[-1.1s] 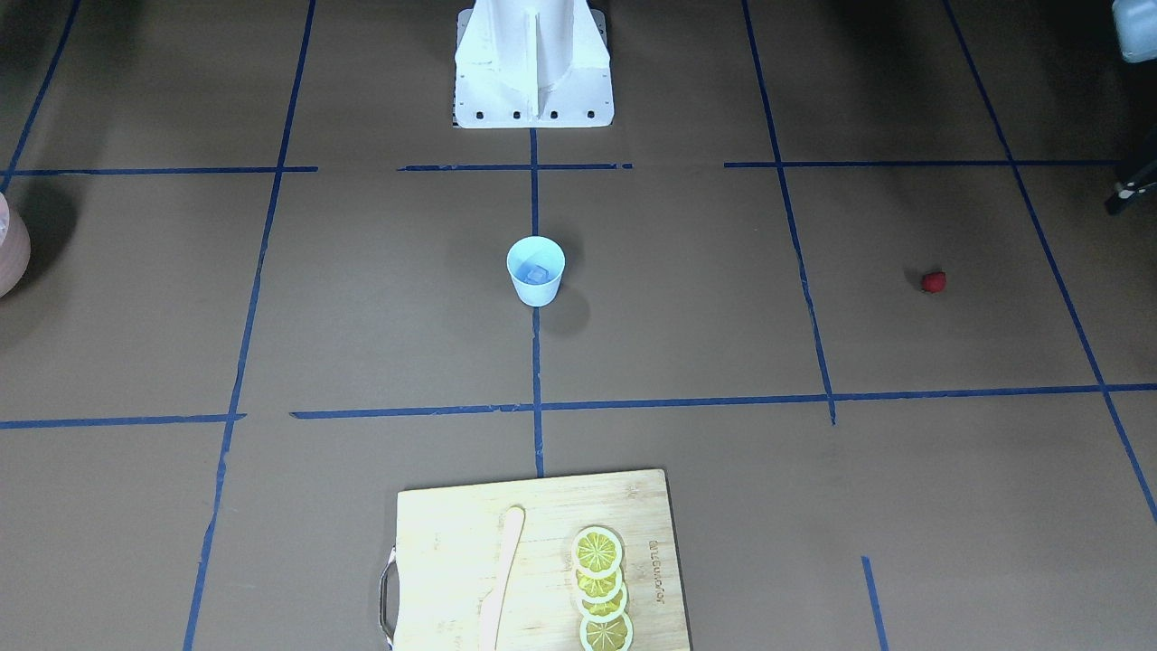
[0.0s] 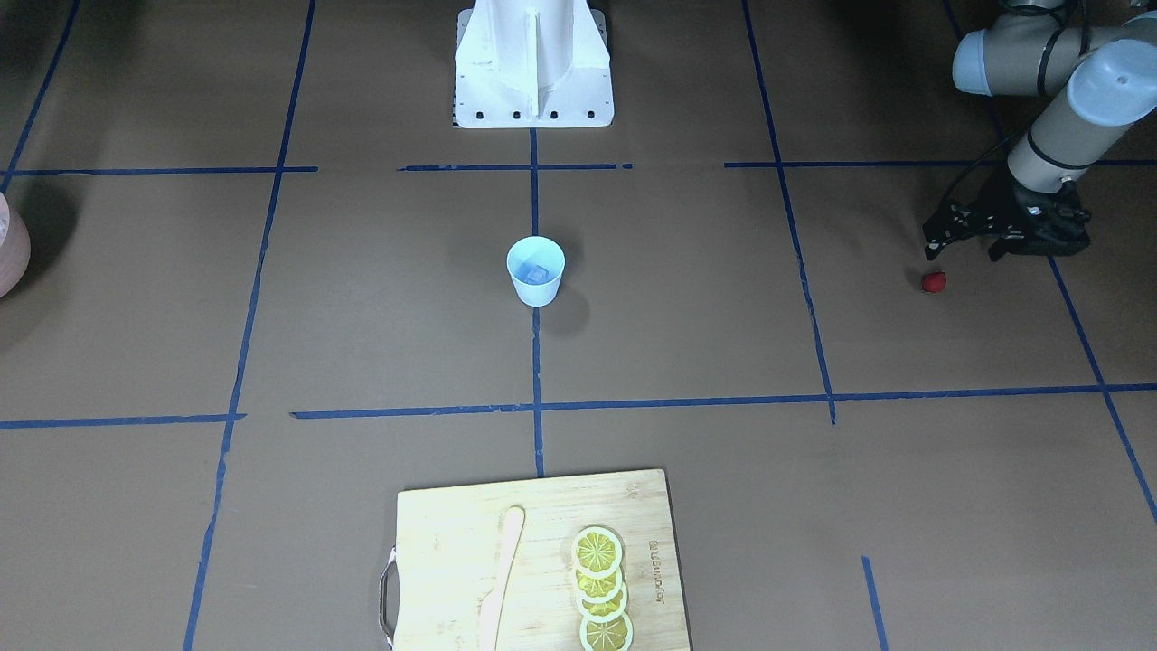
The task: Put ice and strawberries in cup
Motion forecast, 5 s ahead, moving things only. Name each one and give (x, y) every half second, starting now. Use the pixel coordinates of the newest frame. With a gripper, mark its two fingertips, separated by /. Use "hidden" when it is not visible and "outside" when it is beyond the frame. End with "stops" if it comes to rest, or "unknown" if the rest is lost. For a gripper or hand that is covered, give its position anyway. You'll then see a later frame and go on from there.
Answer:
red strawberry: (933, 282) (933, 282) (933, 282) (931, 279) (928, 273) (925, 267) (892, 257) (819, 240) (746, 223) (610, 235) (542, 240)
black robot gripper: (929, 257)/(994, 259) (922, 268)/(984, 270) (915, 278)/(974, 282) (911, 281)/(963, 284) (912, 274)/(952, 276) (913, 268)/(941, 268) (881, 257)/(903, 257) (807, 241)/(831, 240) (733, 225)/(758, 223) (599, 234)/(622, 237) (532, 239)/(553, 244)

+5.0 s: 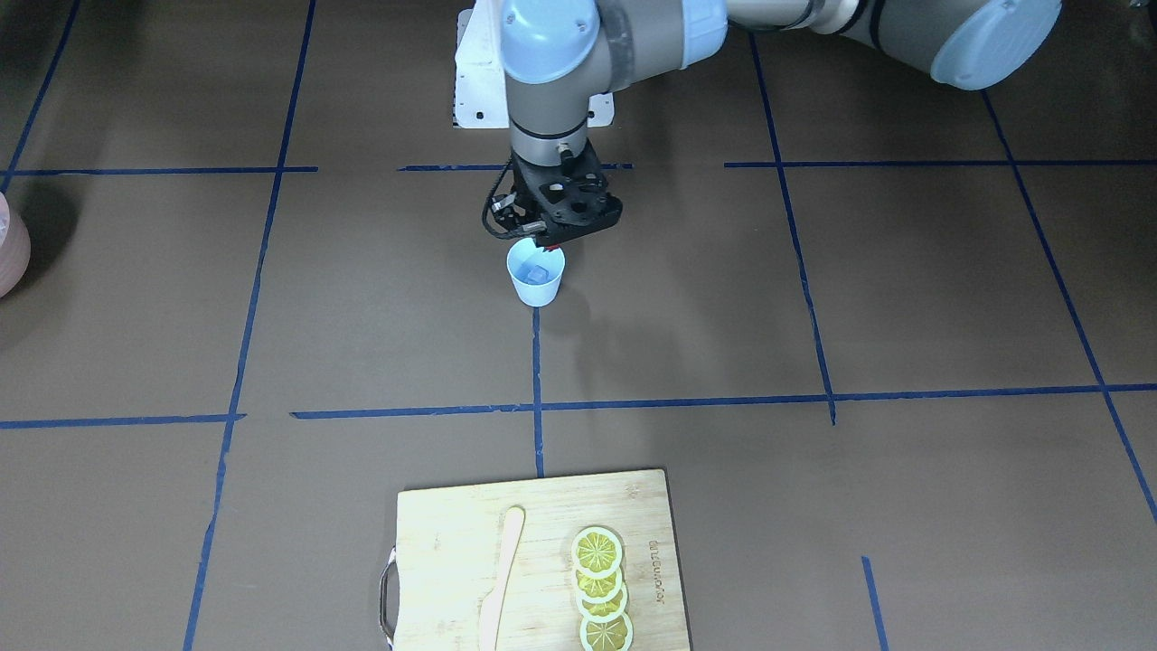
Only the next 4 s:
red strawberry: (542, 240) (537, 269) (535, 280) stops
black robot gripper: (532, 239)/(553, 244) (509, 241)/(543, 240) (556, 242)/(585, 248) (602, 242)/(624, 255) outside outside outside outside outside

